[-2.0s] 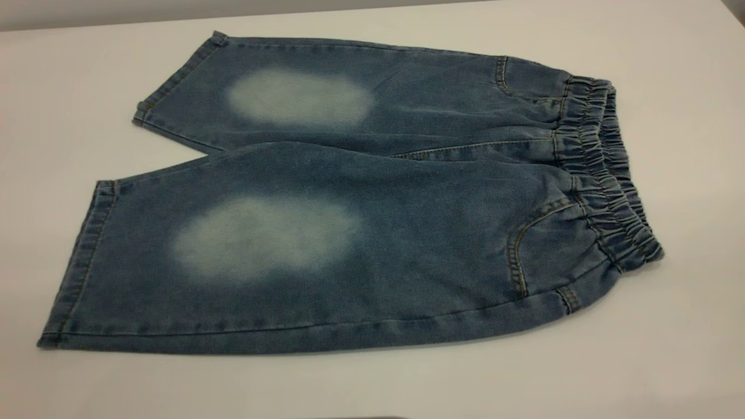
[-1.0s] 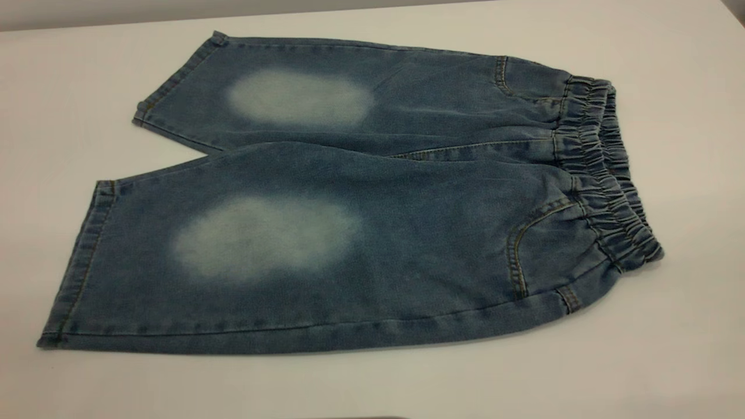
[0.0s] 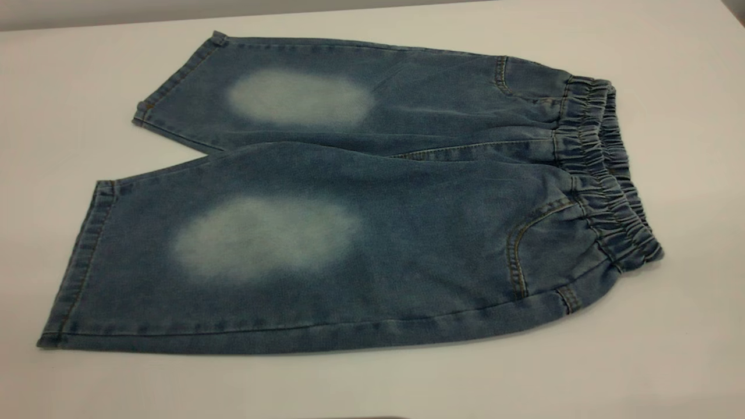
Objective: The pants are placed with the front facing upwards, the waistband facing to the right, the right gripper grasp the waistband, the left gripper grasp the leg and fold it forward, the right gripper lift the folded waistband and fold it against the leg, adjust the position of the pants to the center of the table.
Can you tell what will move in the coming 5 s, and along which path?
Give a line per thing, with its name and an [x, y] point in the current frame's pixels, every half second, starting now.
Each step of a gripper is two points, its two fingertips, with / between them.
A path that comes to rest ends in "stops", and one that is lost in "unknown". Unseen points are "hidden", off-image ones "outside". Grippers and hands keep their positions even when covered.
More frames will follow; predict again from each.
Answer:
right gripper: outside outside outside [714, 137]/[740, 170] [666, 203]/[715, 237] [632, 258]/[694, 288] [610, 244]/[665, 274] [598, 233]/[649, 262] [596, 226]/[640, 253] [600, 226]/[633, 247] [606, 230]/[627, 244]

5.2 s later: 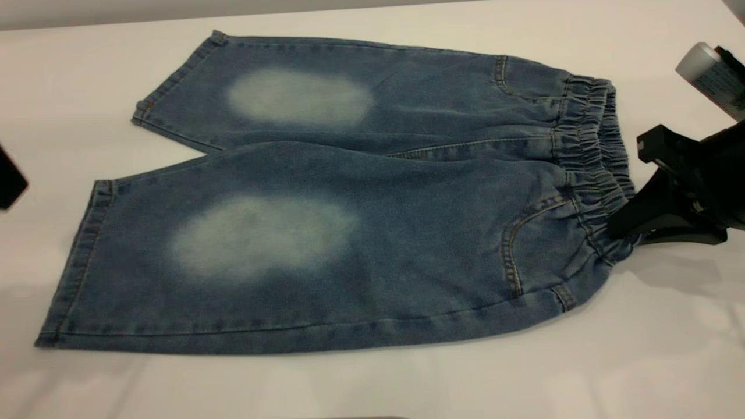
blue denim pants: [353, 200] [352, 200] [352, 200] [352, 200] [351, 200] [345, 197] [345, 183] [364, 160] [382, 137] [398, 149] [414, 170]
left gripper: [16, 198]/[2, 210] [45, 278]/[26, 285] [58, 300]/[39, 304] [72, 322]/[51, 324] [75, 338]/[58, 338] [58, 324]/[47, 326] [34, 263]/[25, 268] [26, 169]/[17, 176] [17, 75]/[10, 83] [81, 37]/[74, 45] [173, 43]/[165, 50]
right gripper: [608, 230]/[624, 242] [603, 226]/[619, 239] [602, 225]/[618, 238] [602, 225]/[617, 237] [601, 225]/[617, 236] [596, 219]/[611, 231] [597, 191]/[612, 206] [621, 146]/[634, 165] [645, 102]/[657, 124] [635, 114]/[647, 134] [626, 156]/[638, 170]

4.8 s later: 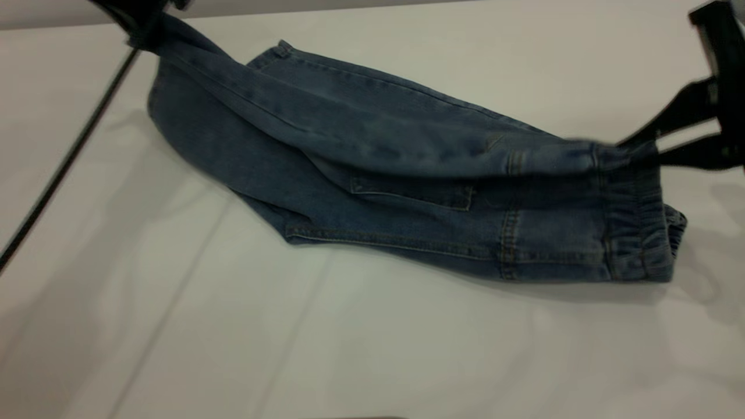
blue denim pants: [407, 172] [429, 165] [449, 159] [460, 155] [466, 151] [466, 149] [463, 148] [463, 148] [463, 148] [463, 148] [473, 145]
left gripper: [156, 37]/[149, 44] [207, 55]/[199, 61] [231, 69]/[223, 74] [240, 78]/[232, 83] [240, 78]/[231, 82] [247, 79]/[226, 74] [259, 49]/[218, 41] [242, 10]/[200, 7] [246, 4]/[203, 0] [261, 13]/[218, 3] [269, 17]/[226, 6]
right gripper: [612, 149]/[626, 164] [652, 168]/[662, 180] [667, 137]/[675, 149] [679, 137]/[686, 150] [692, 99]/[702, 145] [685, 92]/[698, 145] [666, 96]/[687, 145] [624, 158]/[664, 209] [609, 200]/[667, 257] [620, 204]/[682, 269] [661, 189]/[715, 259]

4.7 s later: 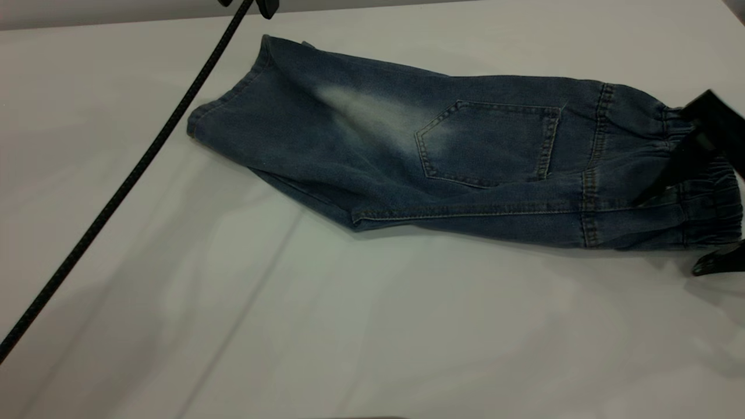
blue denim pants: [463, 148] [480, 143] [480, 143] [482, 143] [453, 133] [425, 125] [415, 126] [430, 137] [421, 138] [408, 141] [398, 145]
left gripper: [269, 17]/[226, 6] [269, 18]/[226, 6] [267, 25]/[225, 13] [270, 38]/[229, 25] [303, 64]/[265, 54] [357, 110]/[320, 101] [429, 180]/[392, 165] [387, 147]/[350, 128] [331, 123]/[293, 104] [318, 155]/[279, 136] [321, 166]/[283, 149]
right gripper: [633, 205]/[694, 272] [681, 176]/[730, 248] [685, 162]/[731, 233] [692, 184]/[735, 253] [689, 118]/[716, 158] [687, 68]/[701, 86] outside outside outside outside outside

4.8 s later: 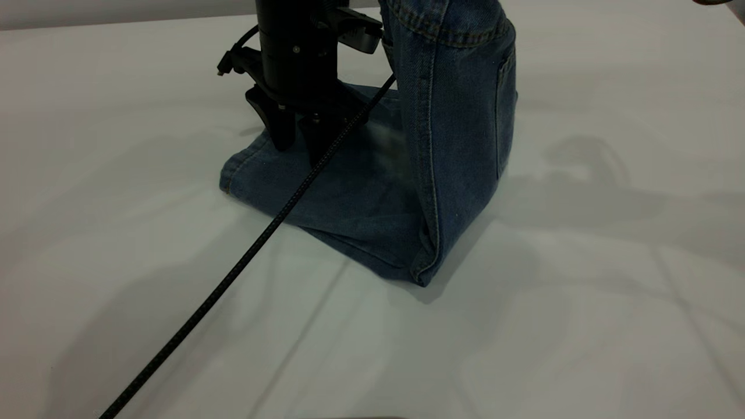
blue denim pants: [402, 142] [393, 147] [385, 153] [376, 158] [364, 161] [355, 163] [355, 163] [356, 165] [356, 165] [343, 182] [340, 193]
right gripper: outside outside outside [330, 58]/[354, 79] [294, 71]/[344, 88] [267, 81]/[339, 94] [275, 86]/[351, 87] [262, 129]/[336, 140] [271, 156]/[336, 168] [242, 200]/[309, 202] [245, 237]/[311, 227]

